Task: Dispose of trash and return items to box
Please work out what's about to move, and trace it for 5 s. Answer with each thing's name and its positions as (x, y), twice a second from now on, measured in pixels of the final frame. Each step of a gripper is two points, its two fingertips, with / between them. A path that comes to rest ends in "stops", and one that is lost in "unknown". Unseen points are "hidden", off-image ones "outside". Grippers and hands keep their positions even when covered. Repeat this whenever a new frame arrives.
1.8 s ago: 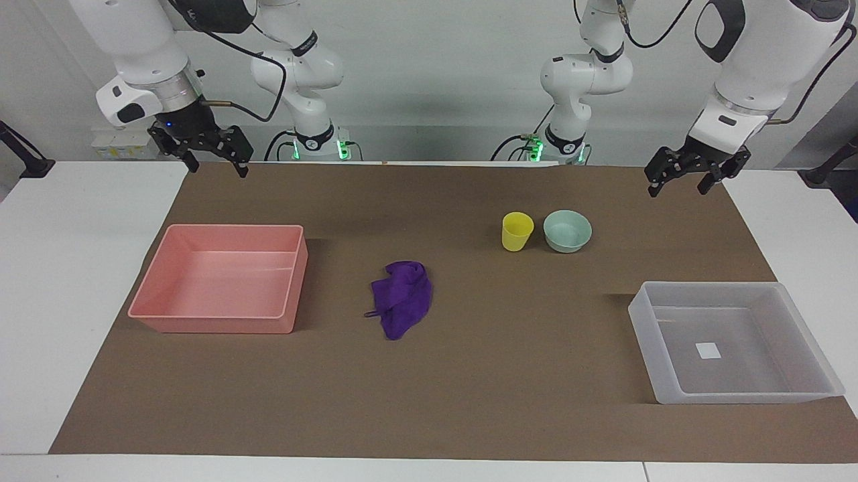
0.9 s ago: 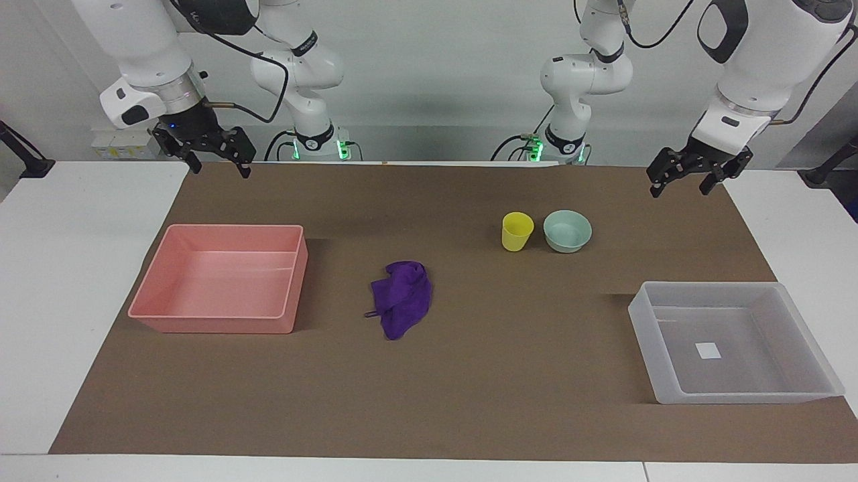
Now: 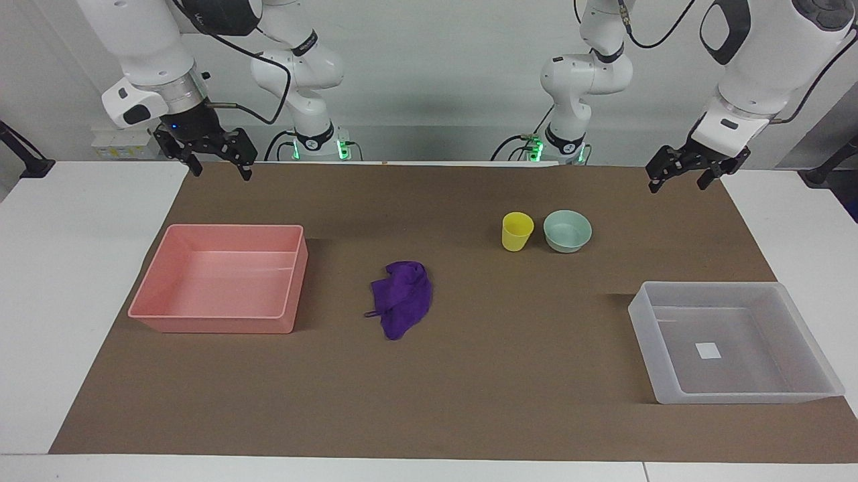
purple cloth: (402, 299) (402, 299) (402, 299) (403, 301) (399, 299) (370, 283) (286, 254) (228, 266) (226, 278) (232, 285) (235, 287)
pale green bowl: (567, 232) (567, 232) (567, 232) (567, 232) (567, 231) (571, 229) (595, 218) (657, 248) (694, 312) (697, 342) (689, 344)
robot's left gripper: (655, 189)/(700, 186) (653, 189)/(697, 185) (634, 193)/(675, 190) (597, 222)/(633, 220) (570, 233)/(596, 232) (586, 233)/(587, 233) (612, 221)/(613, 221) (677, 242)/(678, 241) (731, 320)/(733, 320) (703, 340)/(705, 340) (707, 329)/(736, 321)
robot's right gripper: (201, 173)/(247, 177) (278, 226)/(323, 227) (360, 274)/(399, 276) (383, 296)/(420, 297) (390, 299)/(407, 300) (366, 286)/(370, 287) (278, 253)/(283, 254) (214, 265)/(219, 266) (223, 285)/(228, 286) (216, 286)/(235, 287) (220, 272)/(260, 278)

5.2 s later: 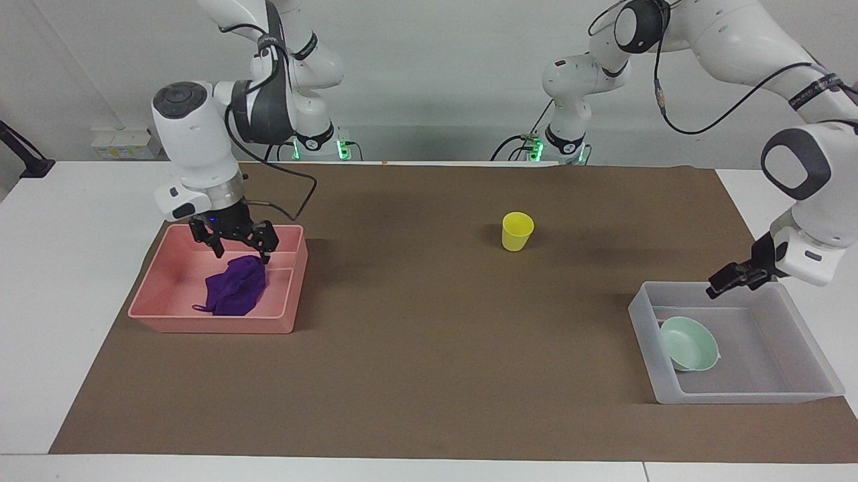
yellow cup: (516, 232) (516, 232) (516, 231) (516, 229) (516, 229) (516, 230) (524, 233) (618, 237) (723, 271) (720, 324) (700, 333)
robot's left gripper: (713, 296)/(749, 287) (618, 238)/(657, 234) (527, 237)/(562, 235) (515, 231)/(549, 229) (514, 225)/(547, 223) (522, 228)/(534, 228) (529, 232)/(531, 232) (631, 233)/(632, 232) (738, 261)/(739, 260) (727, 315)/(728, 314) (704, 324)/(705, 322)
robot's right gripper: (223, 255)/(265, 261) (195, 195)/(242, 202) (189, 170)/(237, 176) (192, 171)/(240, 177) (201, 166)/(248, 170) stops

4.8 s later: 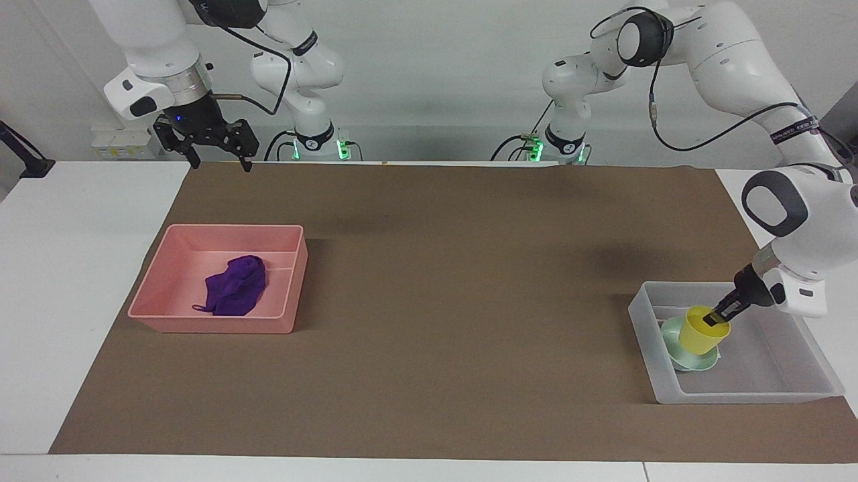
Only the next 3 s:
robot's left gripper: (710, 321)/(711, 321) (702, 328)/(712, 318) (706, 310)/(730, 292) (697, 247)/(734, 234) (662, 222)/(703, 209) (654, 188)/(699, 182) (653, 180)/(698, 174)

